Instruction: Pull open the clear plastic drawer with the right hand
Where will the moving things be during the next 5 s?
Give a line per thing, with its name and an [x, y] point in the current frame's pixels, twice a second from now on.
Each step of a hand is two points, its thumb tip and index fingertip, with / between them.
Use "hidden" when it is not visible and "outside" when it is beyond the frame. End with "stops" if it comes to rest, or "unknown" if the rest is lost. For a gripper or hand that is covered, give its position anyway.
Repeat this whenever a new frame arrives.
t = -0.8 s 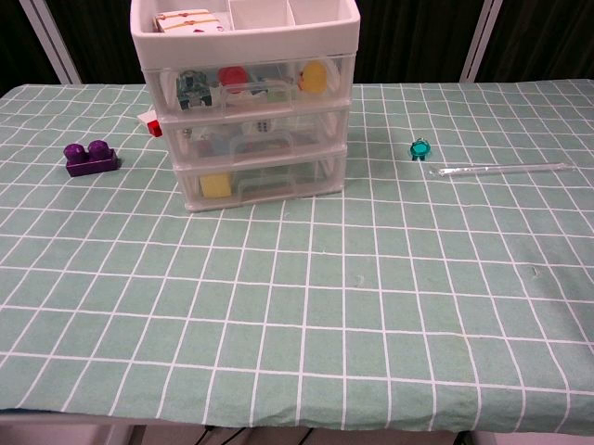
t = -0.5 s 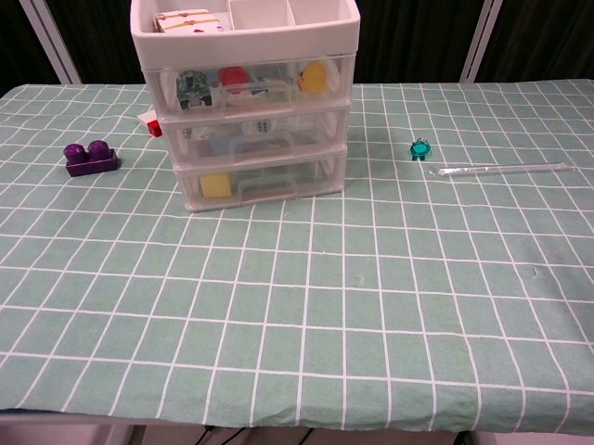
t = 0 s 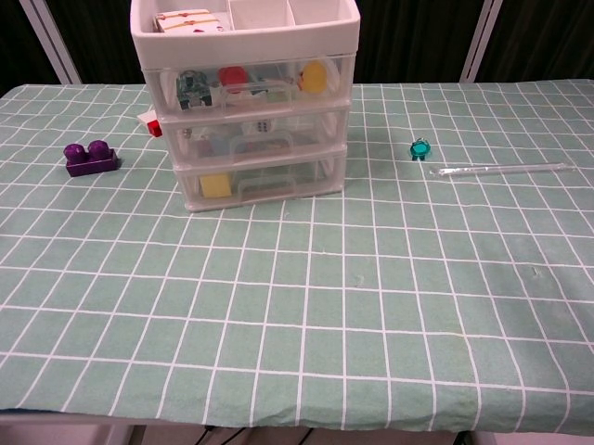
clear plastic drawer: [257, 137] [257, 137] [257, 137] [256, 137] [253, 138] [252, 143] [253, 150] [253, 150] [257, 156] [271, 183] [276, 184]
white die: [263, 124] [263, 124] [263, 124] [262, 124] [260, 125] [260, 131] [261, 139] [261, 139] [264, 146] [281, 178] [281, 181]
right robot hand: outside [404, 217]/[370, 122] [310, 202]/[293, 140] [247, 191]/[239, 153] [243, 190]/[229, 159] [258, 202]/[236, 160] [292, 216]/[263, 147] [337, 178]/[299, 117] [338, 188]/[304, 158] [368, 216]/[332, 197] [388, 187]/[318, 94]

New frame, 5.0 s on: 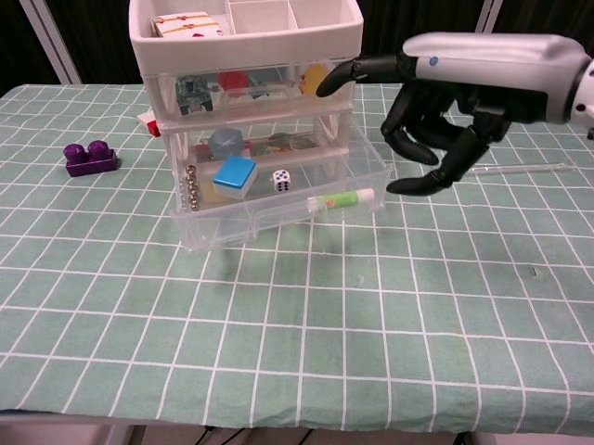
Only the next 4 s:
white die: [281, 181] [281, 181] [281, 181] [279, 180] [278, 146] [363, 206] [346, 269] [330, 282] [323, 284]
right robot hand: [388, 187]/[318, 94] [316, 171]/[282, 125] [291, 178]/[273, 153] [288, 187]/[278, 167] [289, 155]/[278, 133] [373, 214]/[359, 193] [375, 278]/[336, 240] outside outside

